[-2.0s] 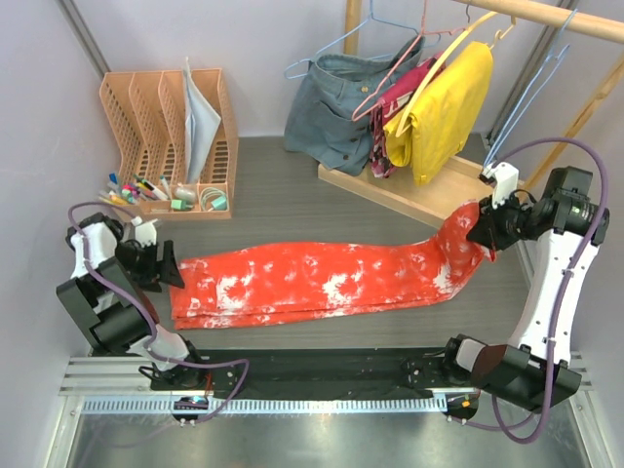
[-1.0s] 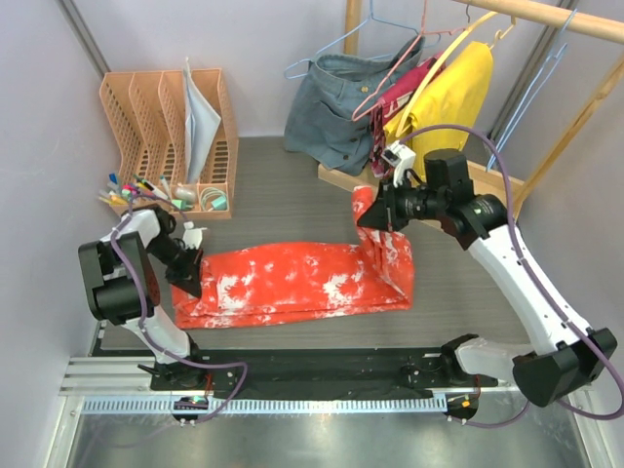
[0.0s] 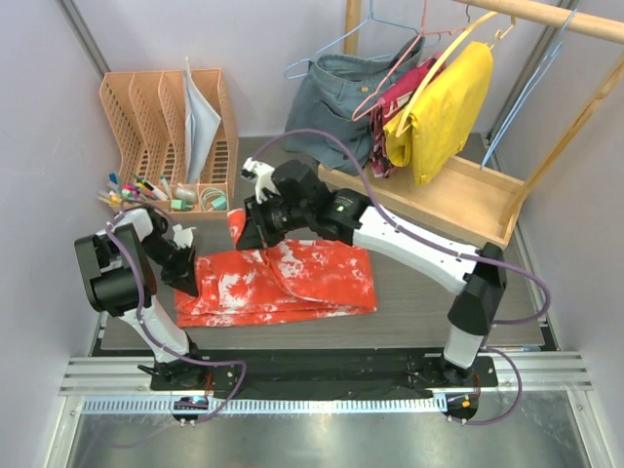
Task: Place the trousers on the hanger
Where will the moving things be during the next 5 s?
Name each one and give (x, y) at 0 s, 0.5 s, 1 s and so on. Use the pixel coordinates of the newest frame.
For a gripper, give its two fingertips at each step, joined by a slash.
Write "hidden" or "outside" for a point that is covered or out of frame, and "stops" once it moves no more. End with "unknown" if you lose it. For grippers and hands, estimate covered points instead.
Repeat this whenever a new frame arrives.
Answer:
red and white trousers: (276, 281) (271, 283) (269, 285) (268, 286) (267, 286) (267, 286) (265, 285) (265, 285) (283, 278) (292, 273) (292, 273)
robot's left gripper: (198, 295)/(198, 295) (197, 295)/(197, 295) (187, 290)/(192, 287) (177, 290)/(184, 287) (185, 298)/(185, 298) (172, 290)/(181, 285) (164, 271)/(177, 269) (177, 306)/(190, 305) (187, 287)/(200, 288) (192, 251)/(212, 256) (184, 197)/(215, 208)
robot's right gripper: (239, 244)/(240, 244) (216, 258)/(217, 258) (214, 274)/(215, 273) (210, 279)/(211, 278) (198, 280)/(199, 279) (180, 286)/(198, 276) (239, 255)/(249, 248) (325, 294)/(336, 290) (340, 283)/(358, 281) (365, 261)/(383, 249) (417, 169)/(450, 168)

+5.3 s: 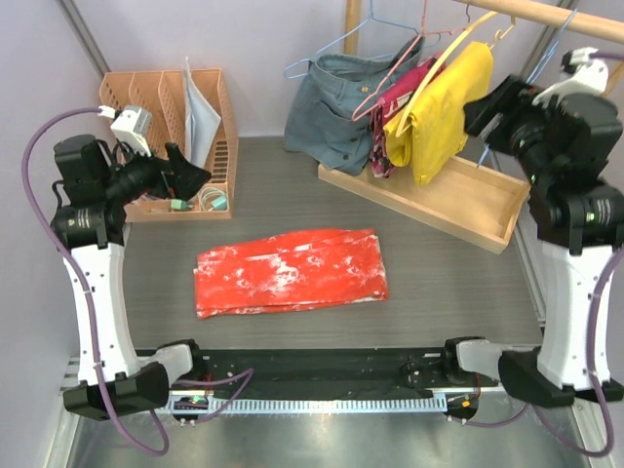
light blue wire hanger: (527, 92) (522, 91) (504, 111) (473, 161) (402, 213) (335, 234) (309, 235) (307, 237) (306, 238) (302, 253) (299, 266)
robot's left gripper: (179, 166)/(210, 172) (181, 171)/(212, 177) (181, 169)/(212, 175) (196, 189)/(221, 194) (217, 234)/(236, 230) (236, 239)/(251, 231) (257, 229)/(271, 223) (272, 219)/(278, 216) (275, 212)/(276, 212) (271, 235)/(271, 234) (270, 243)/(271, 243)
robot's right gripper: (466, 106)/(500, 118) (493, 97)/(511, 112) (507, 89)/(507, 90) (469, 158)/(469, 158) (368, 234)/(369, 234) (316, 261)/(316, 261) (300, 261)/(301, 261) (297, 259)/(298, 259) (295, 262)/(296, 261) (322, 242)/(345, 238) (367, 258)/(385, 262)

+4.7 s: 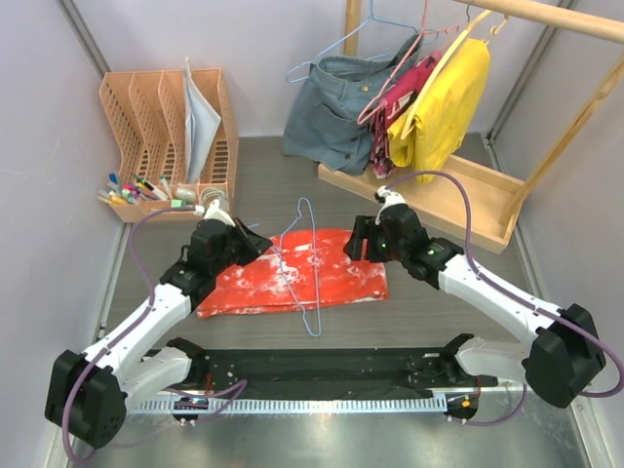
red and white trousers: (292, 273) (292, 273) (292, 273) (287, 271) (271, 274) (264, 276) stops
robot's left gripper: (269, 241)/(269, 241) (274, 245)/(274, 245) (281, 246)/(282, 246) (281, 248)/(282, 248) (281, 247)/(281, 247) (282, 244)/(282, 243) (280, 242)/(281, 242) (281, 240)/(281, 240) stops
robot's right gripper: (345, 249)/(367, 249) (372, 262)/(389, 267) (369, 264)/(385, 269) (356, 250)/(357, 250) (302, 260)/(303, 261) (291, 269)/(292, 270) (295, 260)/(308, 260) (306, 273)/(307, 273) (295, 281)/(307, 277) (294, 241)/(301, 240) (302, 237)/(315, 234)

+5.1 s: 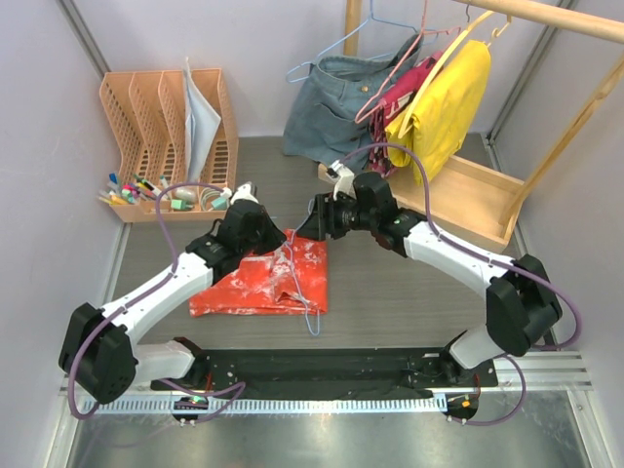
red and white trousers: (263, 276) (263, 276) (263, 276) (264, 275) (264, 275) (264, 275) (264, 274) (267, 268) (270, 259) (277, 254) (274, 256)
light blue wire hanger: (303, 263) (305, 262) (307, 259) (310, 247) (314, 253) (316, 258) (319, 263) (322, 256) (322, 243) (317, 251) (318, 261)
robot's left gripper: (284, 236)/(284, 236) (286, 234)/(286, 234) (284, 236)/(290, 233) (259, 229)/(276, 222) (264, 259)/(278, 249) (278, 268)/(293, 259) (284, 264)/(300, 255) (314, 230)/(315, 230) (314, 221)/(314, 220) (322, 203)/(322, 202) (291, 218)/(292, 217)
robot's right gripper: (298, 234)/(311, 230) (288, 259)/(300, 257) (290, 256)/(290, 256) (299, 241)/(299, 242) (304, 244)/(304, 244) (307, 247)/(307, 247) (312, 249)/(312, 250) (321, 243)/(321, 243) (328, 241)/(328, 242) (327, 252)/(328, 252) (329, 261)/(329, 262)

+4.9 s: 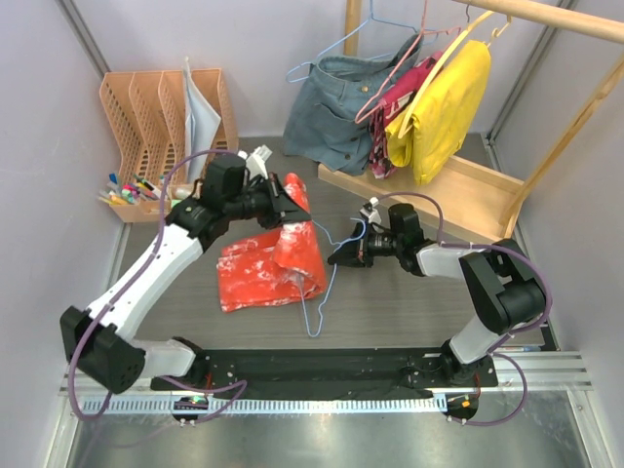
red and white trousers: (276, 254) (269, 262) (263, 268) (261, 270) (260, 271) (275, 267) (315, 255) (361, 246) (399, 252) (445, 206) (448, 180)
light blue wire hanger: (318, 260) (319, 263) (320, 265) (320, 265) (320, 265) (329, 262) (354, 246) (384, 235) (425, 236) (456, 179) (473, 138)
robot's left gripper: (309, 216)/(310, 215) (245, 243)/(246, 243) (225, 271)/(227, 271) (213, 256)/(244, 260) (244, 274)/(258, 296) (251, 254)/(266, 279) (293, 239)/(311, 258) (289, 218)/(313, 236) (279, 214)/(305, 237) (275, 212)/(301, 236) (270, 210)/(297, 235)
robot's right gripper: (329, 261)/(329, 262) (332, 263)/(332, 263) (332, 263)/(332, 263) (331, 261)/(331, 261) (331, 260)/(331, 260) (332, 253)/(333, 253) (337, 234)/(337, 234) (373, 222)/(373, 222) (420, 230)/(420, 230) (453, 160)/(453, 160) (472, 116)/(472, 116)

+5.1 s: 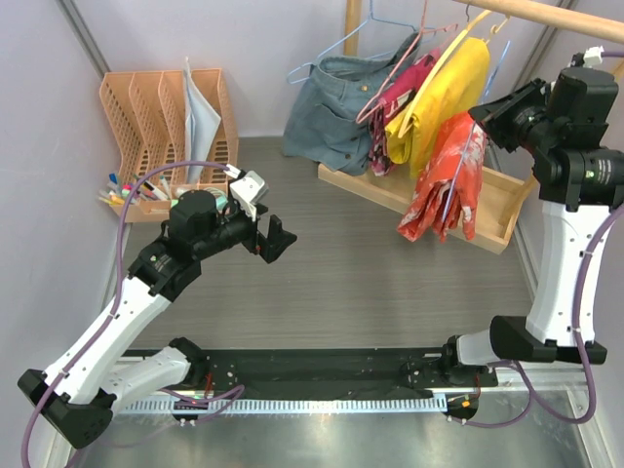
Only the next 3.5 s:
red and white trousers: (448, 177) (466, 164) (471, 143) (473, 131) (474, 140) (472, 145) (472, 145) (475, 138)
light blue wire hanger: (475, 135) (493, 116) (505, 94) (504, 86) stops
robot's left gripper: (270, 210)/(297, 235) (269, 211)/(296, 237) (270, 213)/(297, 237) (271, 213)/(298, 236) (270, 212)/(297, 234) (266, 212)/(295, 231) (233, 210)/(265, 216) (191, 228)/(229, 234)
robot's right gripper: (475, 111)/(475, 112) (498, 94)/(498, 95) (508, 66)/(508, 67) (515, 54)/(515, 55) (512, 67)/(513, 67) (507, 56)/(531, 79) (473, 99)/(506, 113) (428, 198)/(461, 189)

